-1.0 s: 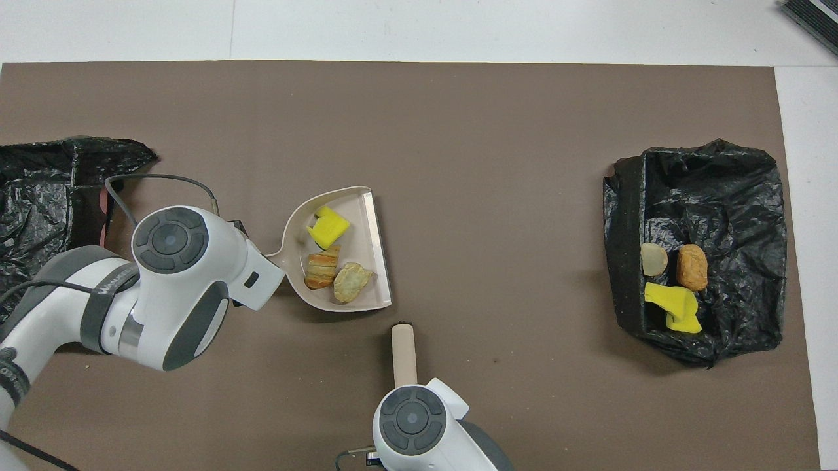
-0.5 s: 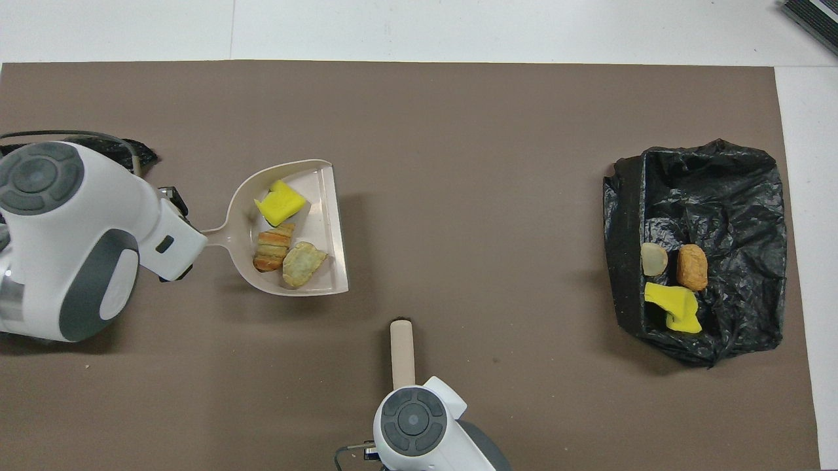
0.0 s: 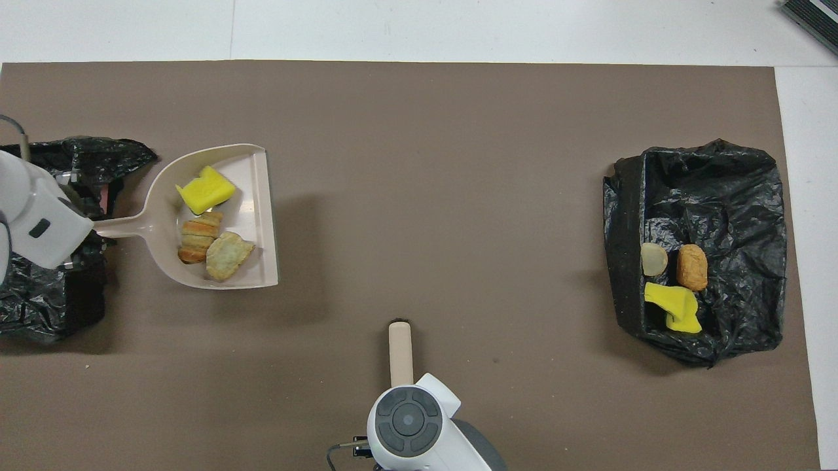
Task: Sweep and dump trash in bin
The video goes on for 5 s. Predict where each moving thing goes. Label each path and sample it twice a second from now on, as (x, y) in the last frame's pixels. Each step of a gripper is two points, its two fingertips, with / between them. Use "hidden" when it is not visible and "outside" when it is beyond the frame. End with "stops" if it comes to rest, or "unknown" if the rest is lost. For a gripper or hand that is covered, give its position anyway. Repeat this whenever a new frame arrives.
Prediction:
beige dustpan: (198, 218) (83, 235) (14, 250) (3, 243) hidden hidden (70, 197) (205, 194) (327, 205) (397, 207) (410, 210)
yellow sponge piece: (206, 190) (92, 208) (22, 224) hidden (5, 199) (4, 204) hidden hidden (4, 204) stops
striped golden croissant: (199, 238) (90, 256) (14, 272) hidden (3, 244) (1, 262) (1, 262) hidden hidden (1, 262) (1, 262)
pale pastry piece: (228, 255) (118, 272) (31, 284) (11, 264) (37, 231) (39, 234) hidden hidden hidden (39, 234) (39, 234)
robot's left gripper: (107, 240)/(106, 222) outside outside outside outside outside outside (147, 261)/(132, 247) (289, 288)/(271, 280) (383, 275)/(366, 272) (402, 269)/(386, 267)
robot's right gripper: (424, 448)/(376, 451) (471, 347)/(420, 345) (572, 273)/(516, 270) (707, 237)/(639, 232) outside/(769, 223) (837, 261)/(759, 263) outside/(775, 262) outside/(778, 257) outside/(773, 244) stops

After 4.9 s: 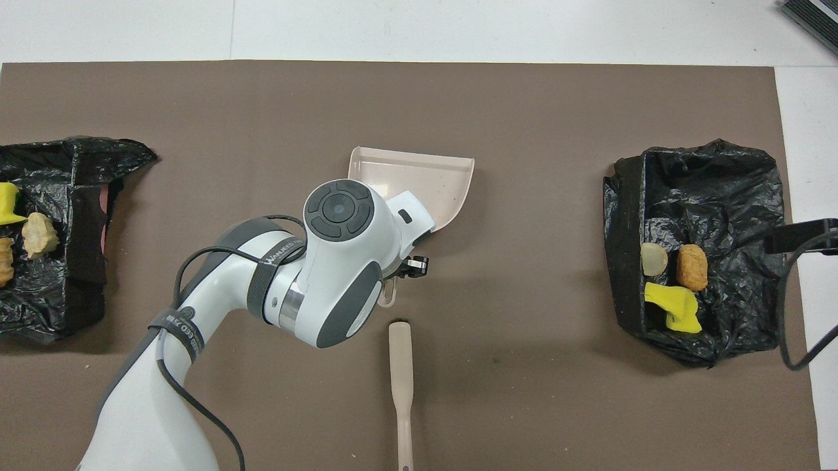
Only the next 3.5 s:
robot's left gripper: (401, 270)/(385, 268) (404, 265)/(380, 262) (364, 219)/(314, 221) (276, 184)/(223, 184) (140, 186)/(79, 182) (70, 236)/outside (72, 258)/outside (76, 246)/(0, 244)

